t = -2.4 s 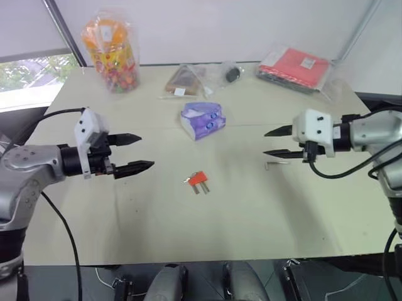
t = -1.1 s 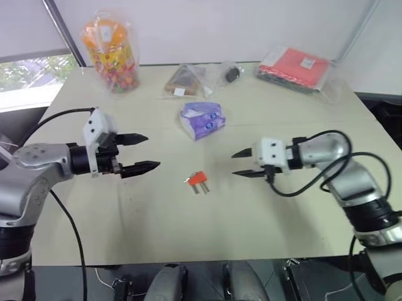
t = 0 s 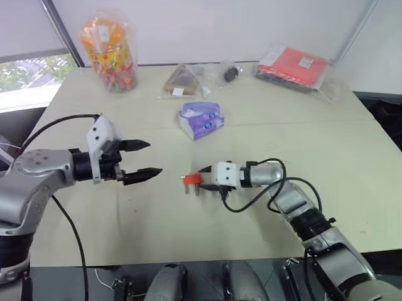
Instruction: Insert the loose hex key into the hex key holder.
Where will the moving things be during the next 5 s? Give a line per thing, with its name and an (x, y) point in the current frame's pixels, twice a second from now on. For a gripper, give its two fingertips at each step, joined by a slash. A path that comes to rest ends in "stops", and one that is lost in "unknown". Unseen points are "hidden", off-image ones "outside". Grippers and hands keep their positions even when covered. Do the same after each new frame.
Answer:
orange hex key holder: (192, 181) (190, 181) (190, 180) (207, 142) (204, 119) (196, 119) (195, 121) (197, 123) (197, 125) (193, 122) (196, 124)
left gripper: (151, 145)/(163, 170) (151, 146)/(163, 170) (152, 149)/(164, 174) (161, 133)/(174, 156) (181, 116)/(192, 137) (191, 112)/(202, 131) (197, 112)/(206, 127) (199, 117)/(206, 125) (200, 121)/(206, 124) (195, 119)/(201, 122) (197, 122)/(203, 125)
right gripper: (198, 171)/(197, 186) (195, 173)/(194, 185) (194, 172)/(194, 183) (214, 135)/(212, 146) (212, 113)/(211, 126) (205, 112)/(205, 126) (203, 114)/(203, 129) (204, 112)/(203, 131) (203, 115)/(202, 140) (254, 134)/(251, 162) (269, 145)/(263, 167)

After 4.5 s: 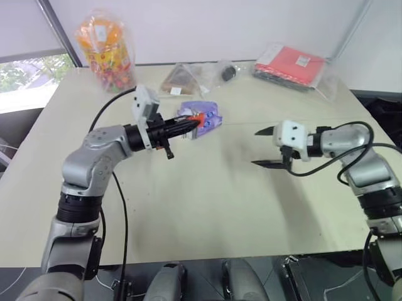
orange hex key holder: (193, 122) (196, 124) (197, 125) (198, 125) (198, 125) (198, 125) (196, 119) (197, 112) stops
silver hex key: (273, 161) (275, 161) (277, 161) (275, 160) (273, 159) (270, 152) (240, 88) (217, 77) (204, 77) stops
left gripper: (195, 119)/(201, 122) (197, 122)/(203, 125) (198, 123)/(203, 126) (199, 124)/(205, 126) (199, 124)/(205, 126) (199, 124)/(205, 126) (198, 116)/(203, 119) (198, 109)/(204, 112) stops
right gripper: (254, 134)/(251, 162) (269, 145)/(263, 167) (275, 146)/(269, 167) (279, 142)/(269, 160) (269, 147)/(262, 161) (264, 146)/(261, 150) (242, 77)/(239, 78) (221, 63)/(217, 64) (208, 61)/(203, 63) stops

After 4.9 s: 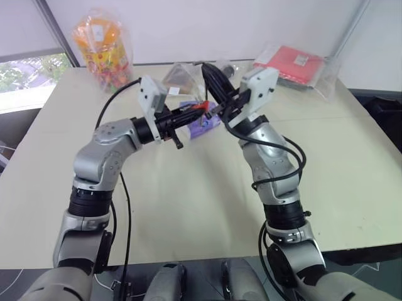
orange hex key holder: (199, 110) (199, 109) (199, 109) (199, 108) (200, 108) (199, 110) (205, 125) (222, 152) (229, 169) (230, 172) (231, 172)
silver hex key: (204, 79) (203, 80) (203, 81) (203, 81) (203, 82) (203, 96) (211, 127) (229, 154) (235, 170) (236, 173) (237, 174)
left gripper: (199, 108)/(205, 110) (200, 107)/(205, 110) (199, 107)/(205, 109) (199, 106)/(205, 108) (200, 105)/(206, 107) (200, 108)/(206, 110) (205, 122)/(211, 125) (223, 148)/(228, 150) (230, 162)/(235, 164) (205, 150)/(216, 161) (188, 131)/(203, 150)
right gripper: (206, 63)/(202, 64) (205, 64)/(201, 65) (204, 65)/(200, 66) (206, 66)/(199, 70) (225, 79)/(206, 90) (242, 89)/(214, 107) (249, 86)/(220, 105) (276, 103)/(248, 124) (282, 114)/(254, 137) (278, 118)/(254, 142) (275, 123)/(256, 151)

